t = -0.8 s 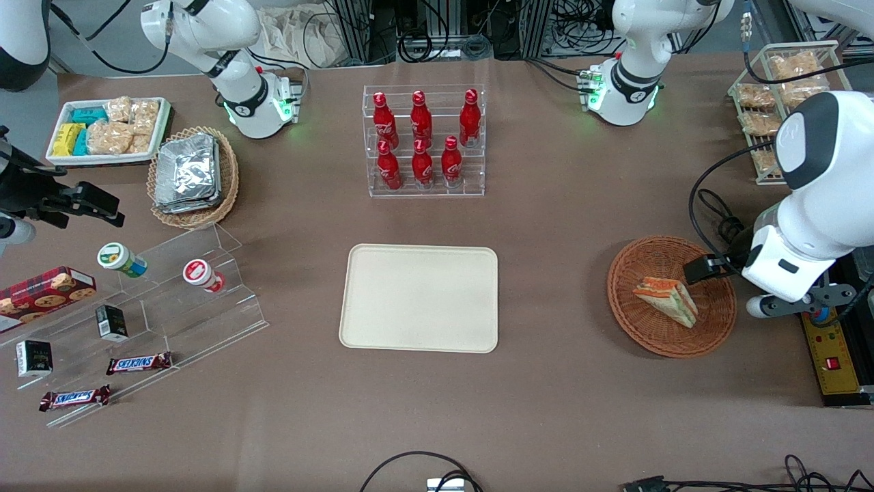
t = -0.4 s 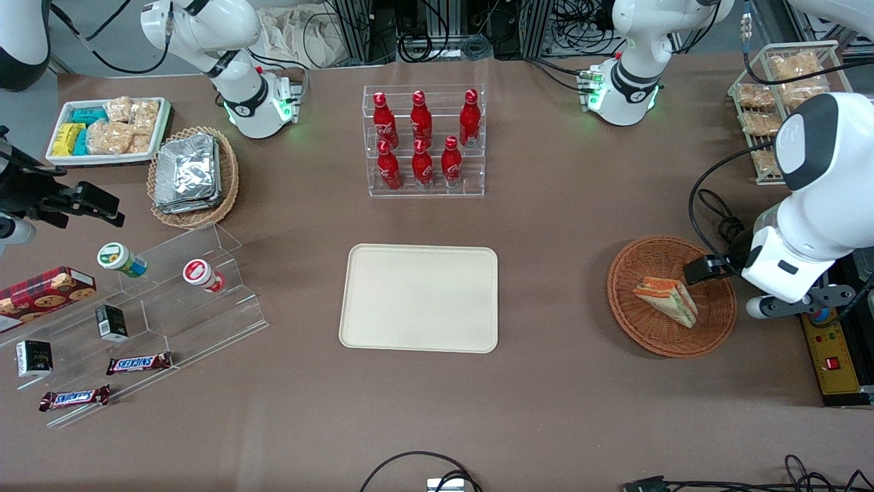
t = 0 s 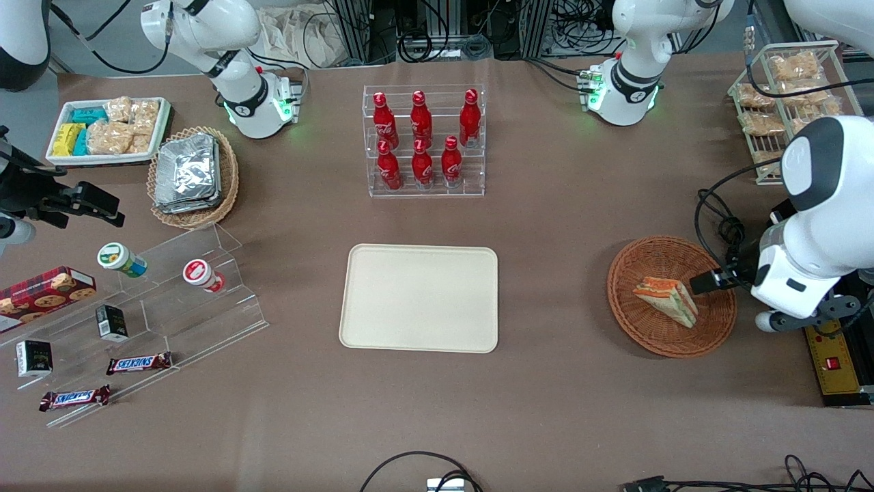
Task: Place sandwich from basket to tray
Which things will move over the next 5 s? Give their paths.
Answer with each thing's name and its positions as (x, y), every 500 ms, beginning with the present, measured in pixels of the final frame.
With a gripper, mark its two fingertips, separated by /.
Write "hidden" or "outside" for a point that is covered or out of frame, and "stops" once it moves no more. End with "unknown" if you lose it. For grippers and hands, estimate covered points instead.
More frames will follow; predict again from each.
wrapped triangular sandwich: (666, 299) (666, 299) (666, 299) (671, 300) (682, 301) (690, 302) (645, 299) (612, 297) hidden hidden hidden
gripper: (696, 288)/(742, 276) (680, 310)/(708, 280) (667, 312)/(687, 281) (668, 308)/(685, 278) (667, 300)/(676, 287) (694, 299)/(701, 292) (689, 299)/(698, 294) (582, 285)/(592, 282) (506, 286)/(515, 286) (483, 293)/(490, 293) (476, 292)/(484, 292)

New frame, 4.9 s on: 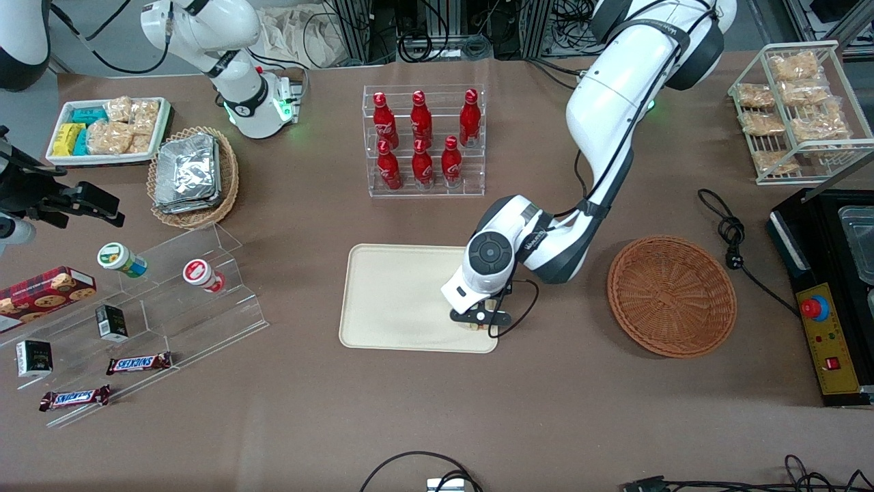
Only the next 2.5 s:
gripper: (476, 292)/(484, 292) (473, 293)/(489, 294) (460, 294)/(498, 295) (505, 271)/(545, 272) (608, 253)/(653, 252) (687, 262)/(736, 253)

